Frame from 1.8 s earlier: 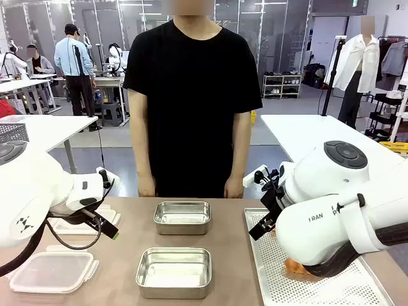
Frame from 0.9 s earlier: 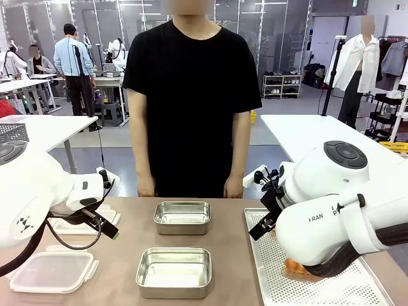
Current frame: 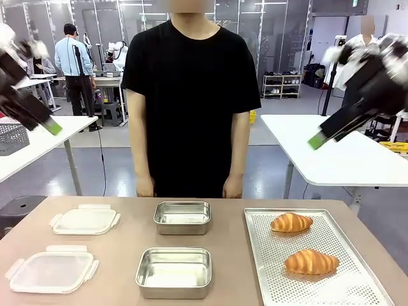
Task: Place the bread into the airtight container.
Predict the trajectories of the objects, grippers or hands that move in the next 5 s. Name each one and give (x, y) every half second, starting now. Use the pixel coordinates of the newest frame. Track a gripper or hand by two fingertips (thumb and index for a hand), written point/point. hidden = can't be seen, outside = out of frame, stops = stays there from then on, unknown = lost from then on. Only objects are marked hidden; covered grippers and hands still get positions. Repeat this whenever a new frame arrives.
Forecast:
robot's left gripper: (68, 143)/(48, 137) outside outside stops
robot's right gripper: (330, 141)/(309, 148) outside outside outside outside outside (353, 181)/(372, 213) (336, 221)/(352, 251) (335, 221)/(349, 251) (333, 216)/(345, 245) (324, 225)/(333, 253)

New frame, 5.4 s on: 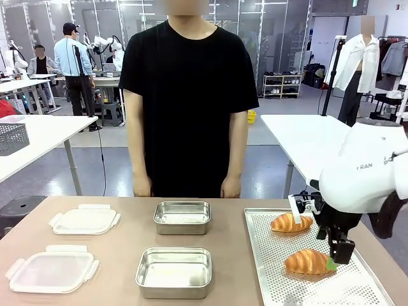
large croissant: (311, 262) (311, 262) (311, 262) (311, 262) (311, 261) (311, 252) (305, 237) (262, 233) (211, 241) (186, 251) (177, 256)
robot's right gripper: (321, 240)/(330, 267) (315, 243)/(323, 268) (311, 242)/(318, 267) (308, 248)/(316, 271) (310, 256)/(314, 269) (312, 252)/(315, 259) (309, 236)/(312, 243) (266, 230)/(267, 237) (213, 239)/(211, 246) (191, 250)/(189, 257) (182, 252)/(180, 262)

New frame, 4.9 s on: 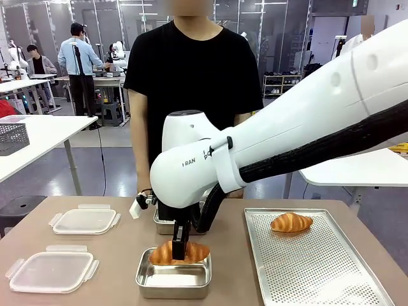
large croissant: (179, 253) (178, 263) (178, 270) (178, 277) stops
large clear plastic lid: (52, 271) (52, 271) (52, 271) (52, 271) (52, 271) (52, 271) (52, 271) (52, 271) (52, 271) (61, 261) (106, 213)
hand on the left: (154, 196)/(151, 203) (156, 196)/(153, 203) (158, 195)/(155, 202) (161, 195)/(158, 202) (164, 194)/(161, 201) (166, 194)/(162, 201) (166, 193)/(163, 200) (165, 193)/(162, 199) (82, 230)/(77, 239) (23, 252)/(18, 262) (59, 216)/(67, 222)
hand on the right: (226, 197)/(229, 203) (228, 197)/(231, 203) (229, 197)/(233, 203) (232, 197)/(235, 203) (236, 197)/(239, 204) (239, 197)/(242, 204) (239, 197)/(243, 204) (235, 198)/(238, 205) (153, 227)/(161, 243) (98, 242)/(105, 264) (147, 197)/(137, 215)
robot's right gripper: (183, 252)/(181, 260) (181, 248)/(175, 269) (181, 243)/(174, 267) (181, 242)/(174, 266) (181, 242)/(174, 266) (181, 242)/(174, 266) (191, 221)/(183, 244) (251, 149)/(239, 167) (321, 123)/(300, 136) (319, 170)/(306, 185) (292, 179)/(285, 194)

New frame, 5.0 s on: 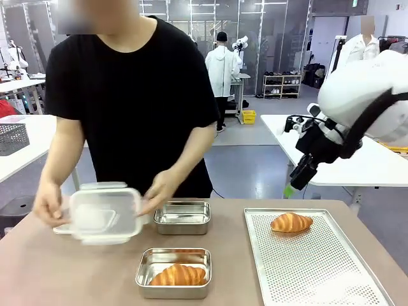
large clear plastic lid: (106, 213) (170, 232) (173, 266) stops
hand on the left: (59, 216)/(67, 222) (131, 230)/(125, 239) (142, 263)/(130, 268) (149, 262)/(129, 269) (162, 251)/(149, 278) (163, 255)/(162, 291) (140, 249)/(129, 275) (123, 202)/(119, 216) (153, 186)/(152, 191) (147, 195)/(143, 201) (166, 192)/(162, 197)
hand on the right: (147, 197)/(137, 215) (207, 225)/(211, 236) (210, 268)/(219, 277) (199, 264)/(208, 273) (184, 249)/(182, 272) (189, 259)/(174, 285) (219, 249)/(215, 260) (256, 179)/(261, 195) (232, 175)/(235, 183) (238, 192)/(240, 198) (239, 195)/(243, 199)
robot's right gripper: (292, 179)/(285, 194) (348, 168)/(337, 179) outside outside outside outside outside outside outside outside (342, 163)/(351, 191)

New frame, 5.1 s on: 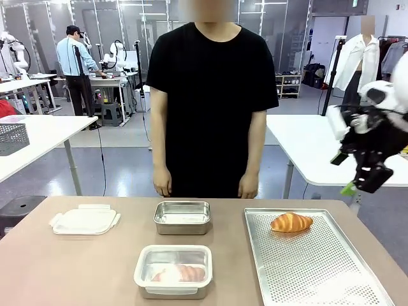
hand on the left: (170, 192)/(166, 196) (163, 193)/(159, 197) (156, 193)/(152, 198) (153, 193)/(149, 198) (154, 194)/(150, 199) stops
hand on the right: (240, 195)/(244, 200) (232, 195)/(236, 201) (224, 196)/(228, 202) (221, 196)/(225, 202) stops
robot's right gripper: (333, 166)/(342, 193) (317, 174)/(325, 198) (317, 173)/(325, 196) (317, 173)/(325, 196) (304, 183)/(312, 204) (295, 194)/(304, 212) (292, 204)/(301, 221) (290, 210)/(299, 227) (289, 213)/(297, 229) (288, 218)/(295, 232) (289, 219)/(294, 229)

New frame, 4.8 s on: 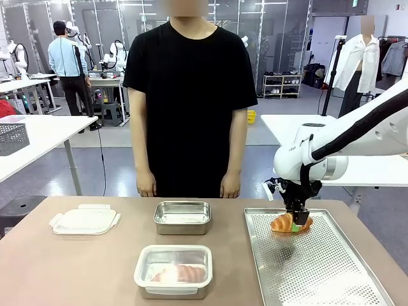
small croissant: (291, 222) (288, 211) (271, 187) (232, 191) (199, 195) (185, 200) (181, 206) (182, 217) (180, 222) stops
robot's right gripper: (289, 220)/(294, 230) (286, 209)/(291, 219) (272, 182)/(274, 193) (226, 187)/(225, 197) (202, 192)/(199, 202) (187, 198)/(183, 208) (184, 204)/(180, 214) (186, 200)/(181, 216) stops

